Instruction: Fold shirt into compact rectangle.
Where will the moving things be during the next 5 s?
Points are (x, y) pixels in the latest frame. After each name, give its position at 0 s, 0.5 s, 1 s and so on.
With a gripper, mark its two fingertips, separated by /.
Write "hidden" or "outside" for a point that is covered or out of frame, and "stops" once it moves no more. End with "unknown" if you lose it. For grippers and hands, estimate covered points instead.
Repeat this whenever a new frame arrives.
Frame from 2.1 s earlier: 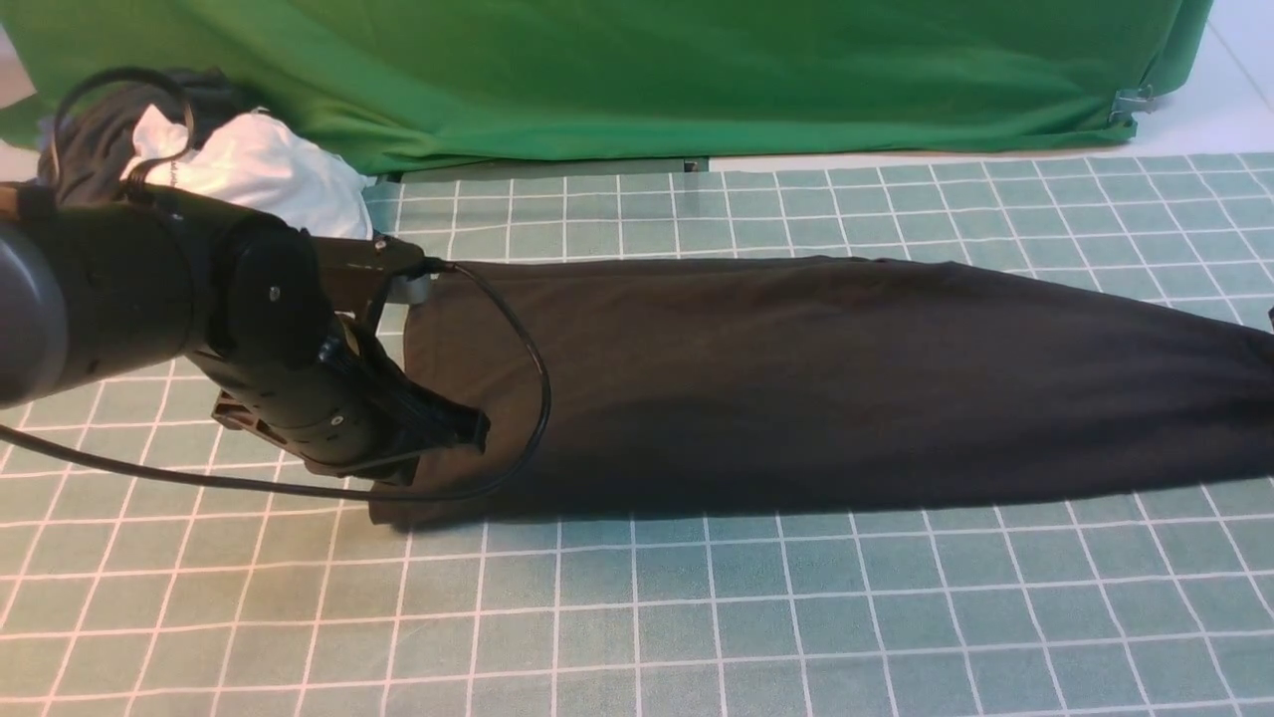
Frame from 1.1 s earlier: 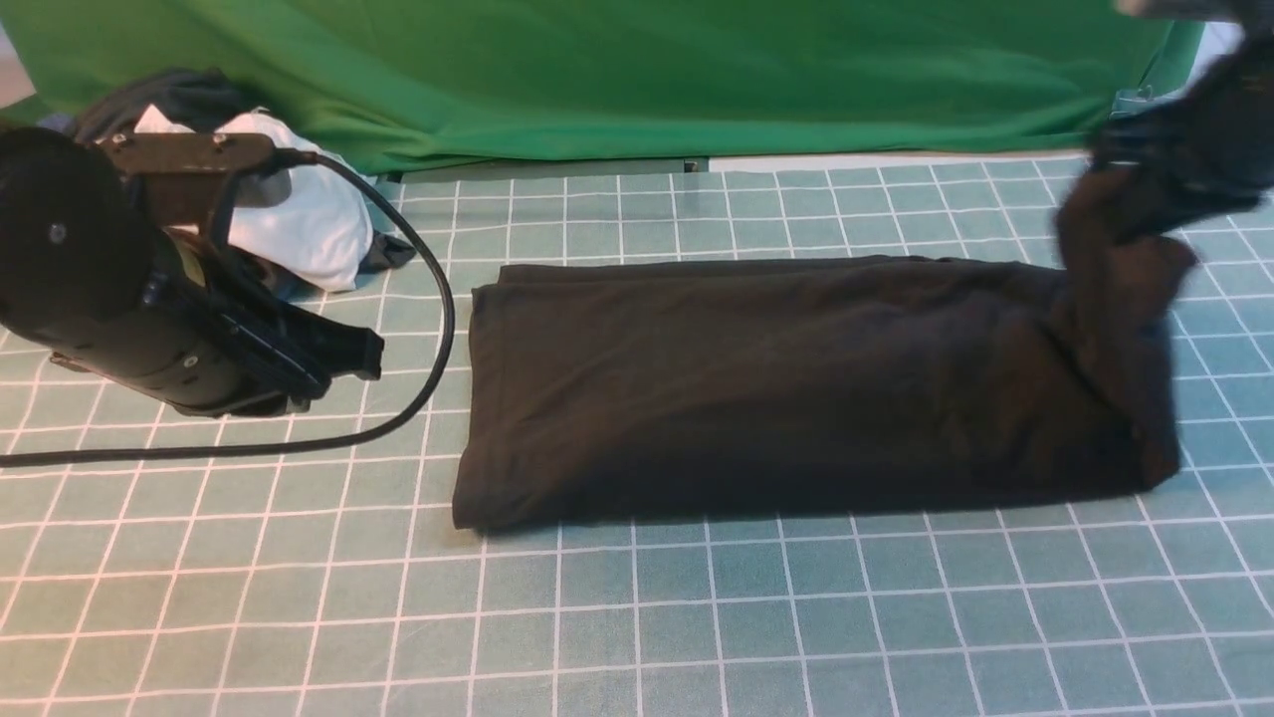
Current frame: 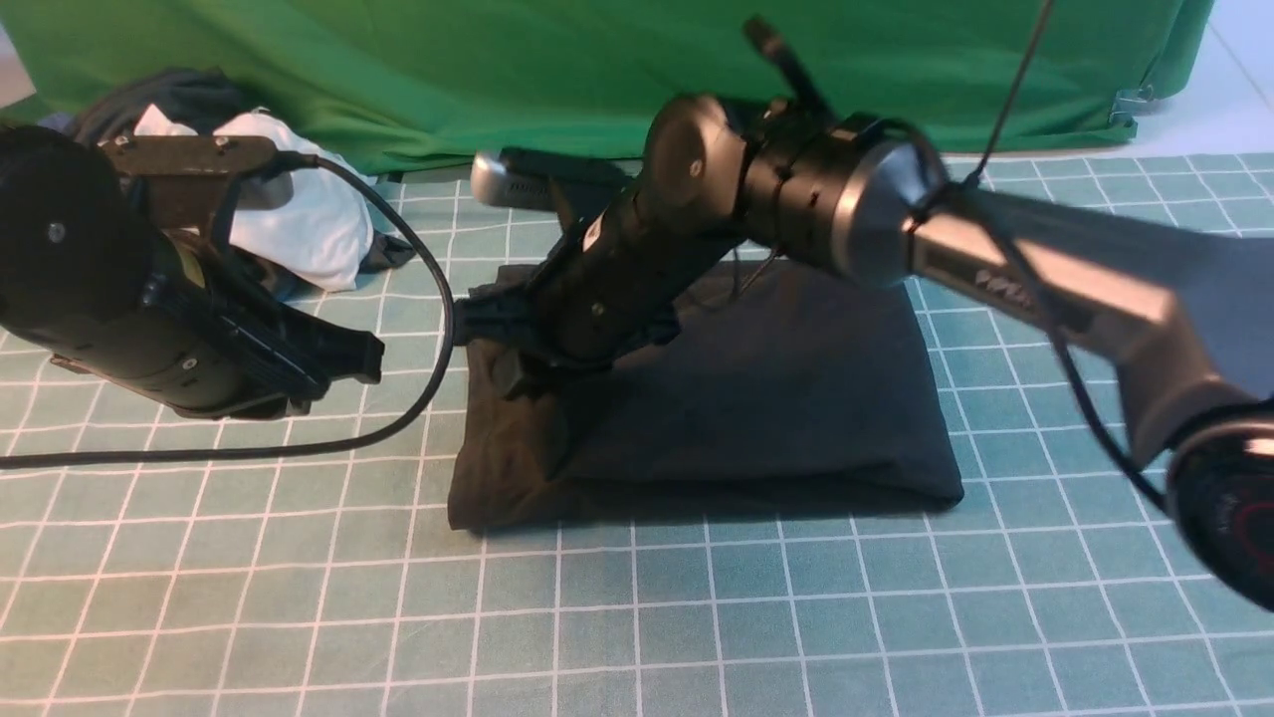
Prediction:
dark shirt: (705, 392) (705, 390) (705, 390) (705, 390) (705, 390) (705, 390) (705, 390) (705, 387) (701, 382) (698, 380) (692, 441)
robot's left gripper: (297, 393)/(299, 393) (297, 399)/(299, 399) (480, 371)/(482, 371) (570, 421)/(571, 421) (491, 459)/(493, 460) (443, 445)/(445, 446) (479, 434)/(504, 436) (455, 512)/(559, 514) (510, 496)/(519, 497) (502, 463)/(512, 464) (463, 497)/(474, 497)
robot's right gripper: (491, 370)/(503, 371) (433, 340)/(481, 335) (830, 170)/(830, 169) (862, 379)/(862, 379) (892, 495)/(893, 495) (954, 420)/(954, 420) (1032, 364)/(1034, 363) (1006, 359)/(1008, 359) (967, 458)/(983, 453) (898, 481)/(955, 467) (931, 512)/(939, 510)

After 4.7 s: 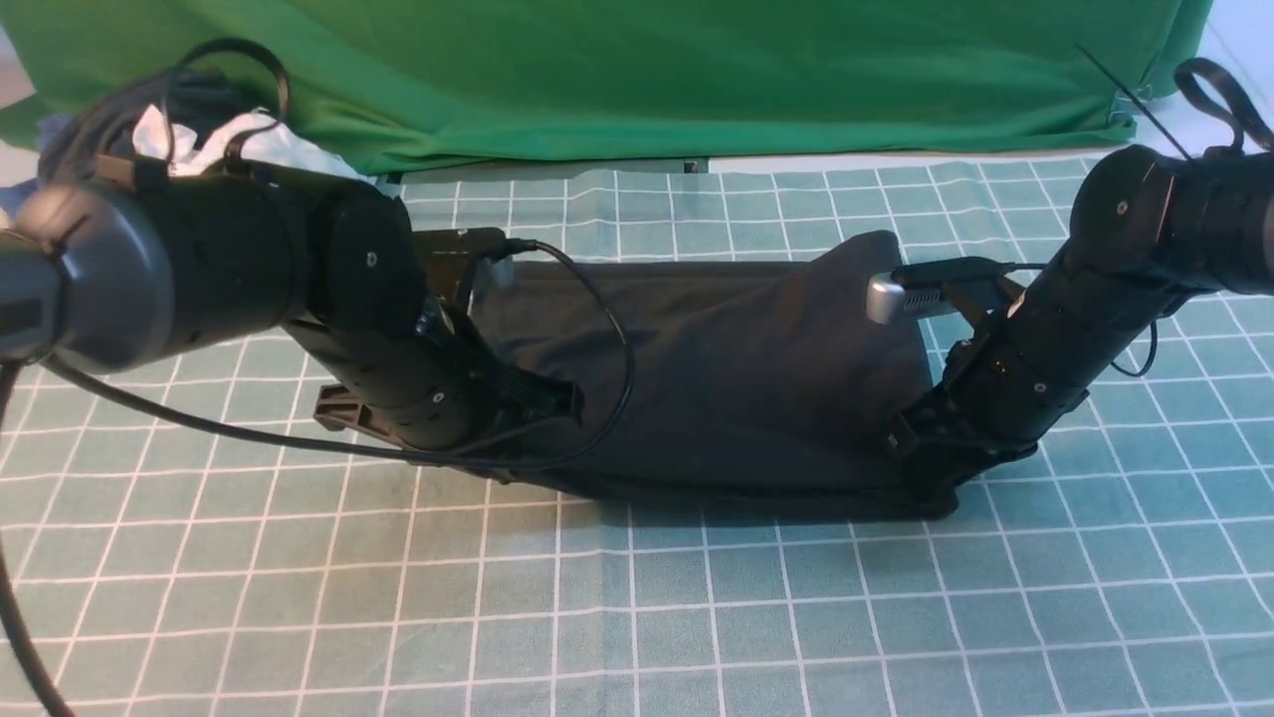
dark shirt: (697, 380) (689, 482) (661, 526) stops
robot's left gripper: (497, 461)/(507, 461) (433, 557)/(443, 557) (394, 635)/(428, 634) (298, 682)/(406, 692) (228, 556)/(231, 557) outside outside outside outside outside (59, 602)/(62, 602)
robot's right gripper: (912, 486)/(929, 482) (937, 575)/(946, 571) (912, 612)/(972, 587) (990, 372)/(1001, 367) outside outside outside outside outside outside outside

